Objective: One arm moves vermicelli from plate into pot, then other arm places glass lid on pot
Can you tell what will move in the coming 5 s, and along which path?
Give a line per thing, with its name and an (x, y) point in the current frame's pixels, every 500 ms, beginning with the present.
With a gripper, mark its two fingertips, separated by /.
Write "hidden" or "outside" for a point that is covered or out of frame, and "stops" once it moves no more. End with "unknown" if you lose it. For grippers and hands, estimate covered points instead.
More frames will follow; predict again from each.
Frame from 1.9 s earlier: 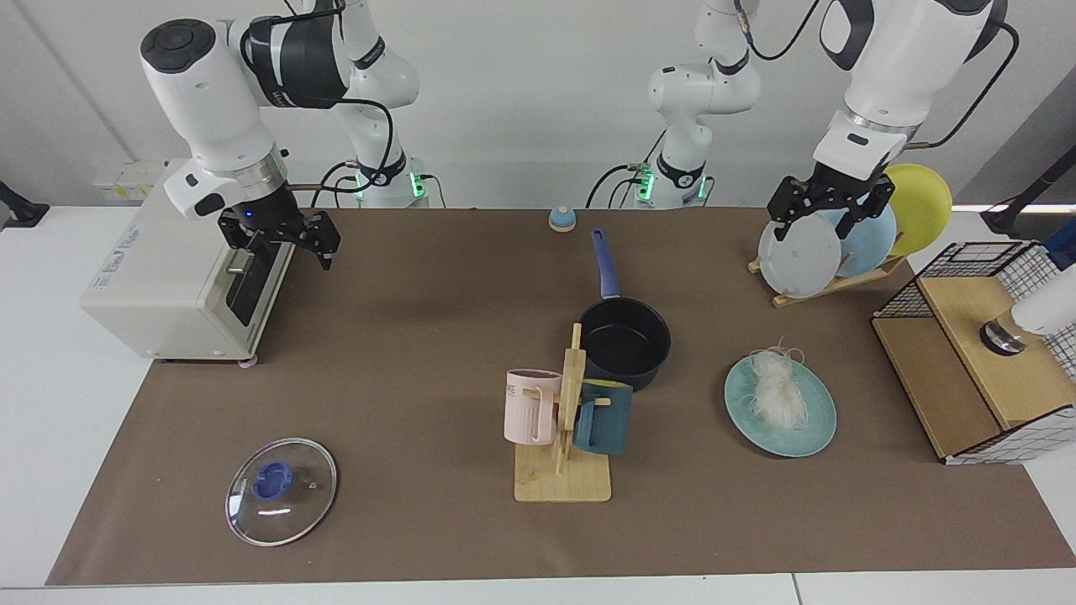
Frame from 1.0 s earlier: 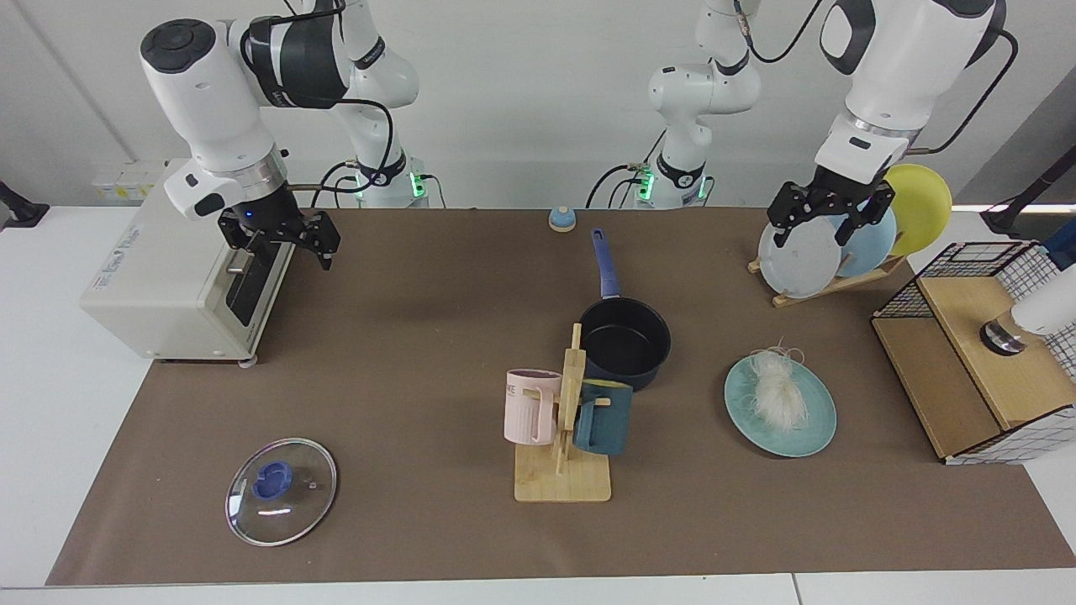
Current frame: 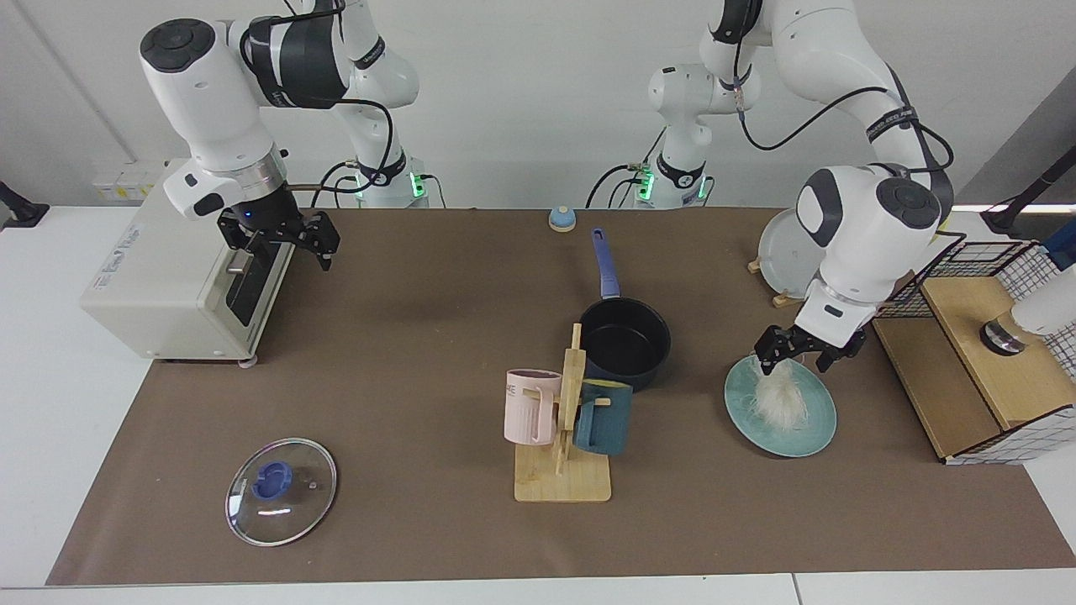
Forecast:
white vermicelli bundle: (777, 390) (777, 393) (777, 393) (792, 396) (787, 372) (714, 353) (653, 341) (626, 342) stops
glass lid with blue knob: (281, 491) (281, 491) (281, 491) (281, 491) (281, 491) (281, 491) (281, 491) (281, 491) (294, 455) (334, 340) (450, 286)
robot's left gripper: (767, 393)/(816, 390) (748, 392)/(793, 390) (759, 397)/(782, 395) (775, 388)/(797, 388) (755, 348)/(778, 350) (659, 331)/(680, 330) (614, 326)/(634, 324) (608, 340)/(627, 339) (605, 345)/(645, 341) (651, 329)/(699, 326) (777, 336)/(829, 338)
robot's right gripper: (265, 272)/(323, 274) (253, 352)/(316, 354) (257, 458)/(316, 461) (223, 479)/(281, 483) (237, 489)/(293, 490) (239, 491)/(297, 486) (243, 490)/(300, 485) (255, 492)/(292, 489) (253, 459)/(294, 455) (290, 328)/(331, 327) (429, 274)/(465, 276)

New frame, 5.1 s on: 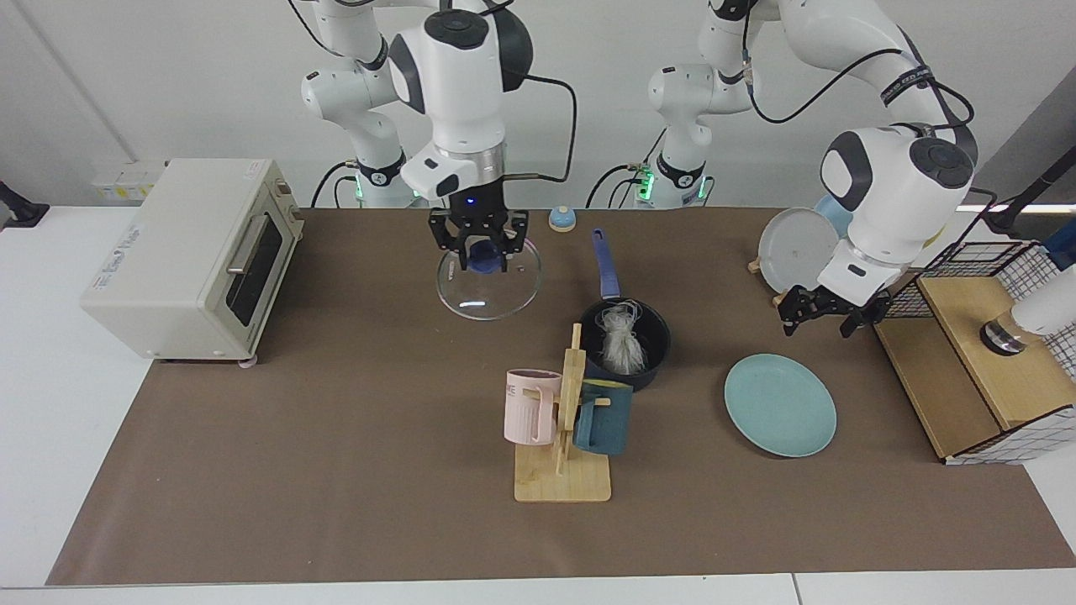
glass lid with blue knob: (489, 277) (591, 307) (603, 316) (625, 334) stops
robot's left gripper: (789, 332)/(841, 333) (798, 265)/(855, 266) (784, 262)/(840, 263) stops
robot's right gripper: (466, 268)/(502, 269) (578, 297)/(611, 302) (606, 320)/(638, 322) (613, 328)/(644, 329) (612, 329)/(643, 329) (601, 318)/(651, 319) (463, 300)/(523, 306) (257, 303)/(320, 310) (234, 271)/(295, 274) (264, 245)/(324, 246) (257, 253)/(319, 254)

